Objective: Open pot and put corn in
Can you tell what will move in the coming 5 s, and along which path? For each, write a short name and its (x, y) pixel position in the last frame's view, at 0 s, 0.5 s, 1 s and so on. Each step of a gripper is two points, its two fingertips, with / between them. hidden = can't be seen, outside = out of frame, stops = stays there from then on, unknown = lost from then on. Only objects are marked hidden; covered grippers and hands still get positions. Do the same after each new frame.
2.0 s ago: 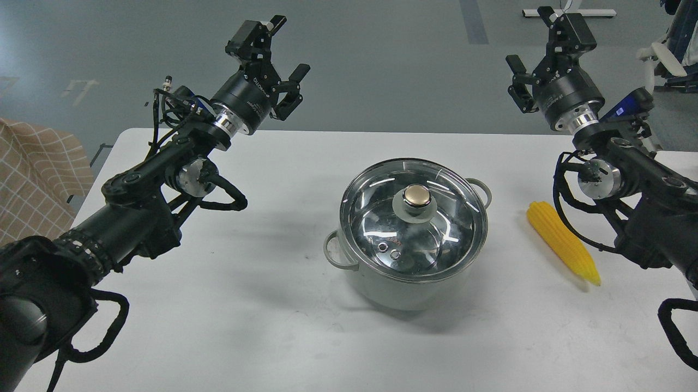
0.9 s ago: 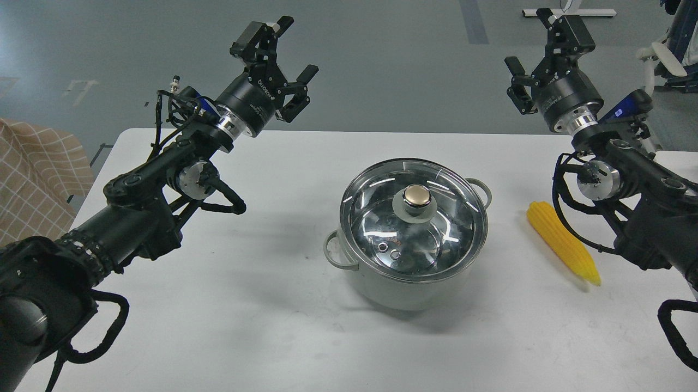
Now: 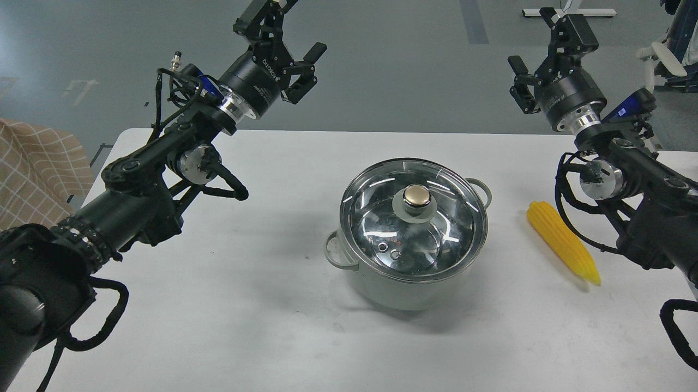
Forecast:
glass pot lid with brass knob: (413, 219) (413, 219) (413, 219) (415, 217) (417, 215) (424, 197) (267, 141) (190, 219) (186, 234) (185, 240) (184, 240)
robot's left gripper: outside/(321, 44) outside/(374, 24) (477, 187)/(454, 143) (456, 205)/(436, 164) (432, 201)/(426, 190) (436, 174)/(436, 174) (276, 119)/(276, 119) (195, 197)/(195, 197) (193, 206)/(191, 205) (198, 228)/(182, 219) (200, 227)/(171, 211)
robot's right gripper: (540, 14)/(510, 59) (563, 13)/(532, 58) (592, 40)/(562, 82) (586, 43)/(556, 85) (585, 42)/(555, 85) (582, 45)/(552, 87) (585, 45)/(555, 87) (589, 49)/(560, 91) (588, 53)/(559, 94) stops

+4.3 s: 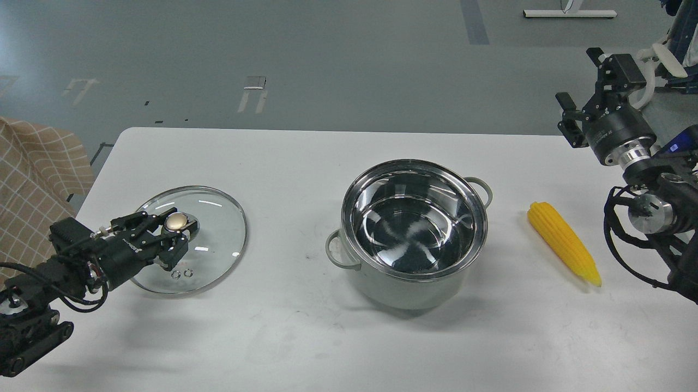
yellow corn cob: (564, 242) (564, 242) (564, 242) (564, 242) (564, 242) (564, 242) (564, 242) (564, 241) (563, 238) (557, 183) (474, 162)
robot's left gripper: (191, 222)/(186, 219) (200, 230)/(173, 215) (197, 228)/(166, 211) (192, 225)/(177, 218) (196, 228)/(167, 212) (184, 44)/(163, 57) outside outside outside outside outside
robot's right gripper: (588, 54)/(559, 95) (588, 56)/(559, 97) (588, 56)/(559, 97) (588, 56)/(559, 97) (588, 56)/(559, 97) (579, 66)/(573, 104) (567, 171)/(600, 175) (557, 230)/(592, 221) (549, 242)/(557, 240) (549, 195)/(555, 192) (460, 146)/(465, 140)

